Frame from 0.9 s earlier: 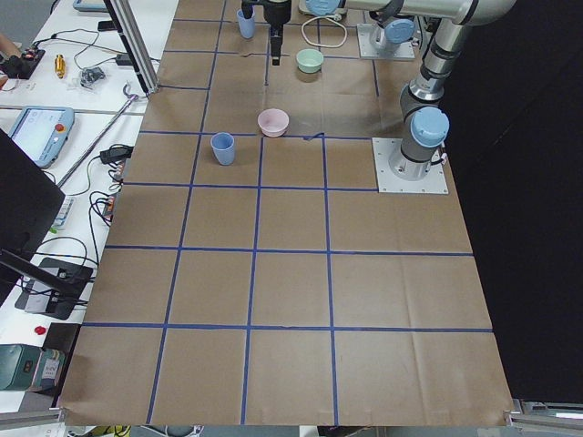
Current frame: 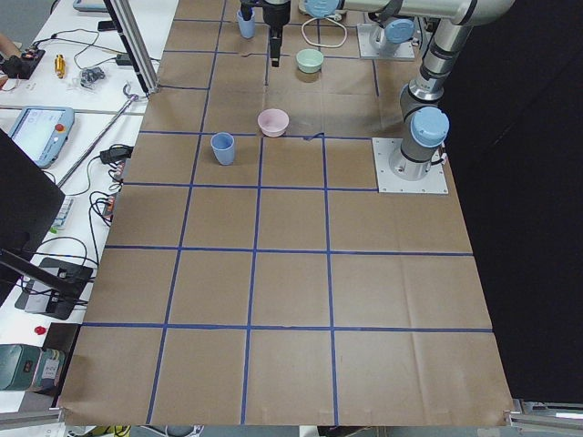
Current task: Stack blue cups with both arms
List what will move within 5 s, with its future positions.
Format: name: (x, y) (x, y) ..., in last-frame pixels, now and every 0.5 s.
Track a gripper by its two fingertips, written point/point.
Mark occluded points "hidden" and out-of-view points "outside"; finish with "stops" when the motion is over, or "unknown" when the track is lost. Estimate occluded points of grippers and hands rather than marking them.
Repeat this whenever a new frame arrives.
blue cup: (223, 148) (223, 148) (223, 148) (223, 148) (223, 148) (222, 143) (221, 138) (219, 124) (219, 91) (229, 83) (236, 79)
right gripper: (275, 67)/(275, 65) (272, 75)/(269, 68) (259, 91)/(254, 83) (239, 114)/(234, 106) (221, 134)/(216, 127) (221, 132)/(217, 126) (220, 130)/(218, 126) (219, 119)/(218, 116) (219, 86)/(218, 83) (229, 79)/(228, 75) (236, 72)/(234, 68)

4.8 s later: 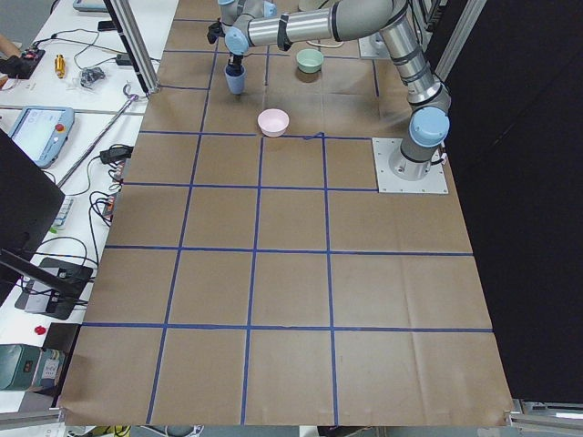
blue cup: hidden hidden hidden hidden hidden (231, 39) (234, 54) (236, 63) (238, 67) stops
right gripper: (235, 75)/(234, 71) (237, 68)/(235, 63) (239, 62)/(235, 55) (249, 64)/(246, 58) (260, 68)/(258, 64) (271, 72)/(271, 69) stops
left gripper: outside outside outside outside outside (231, 31)/(231, 29) (234, 47)/(233, 45) (233, 53)/(231, 49) (230, 53)/(226, 46) outside outside

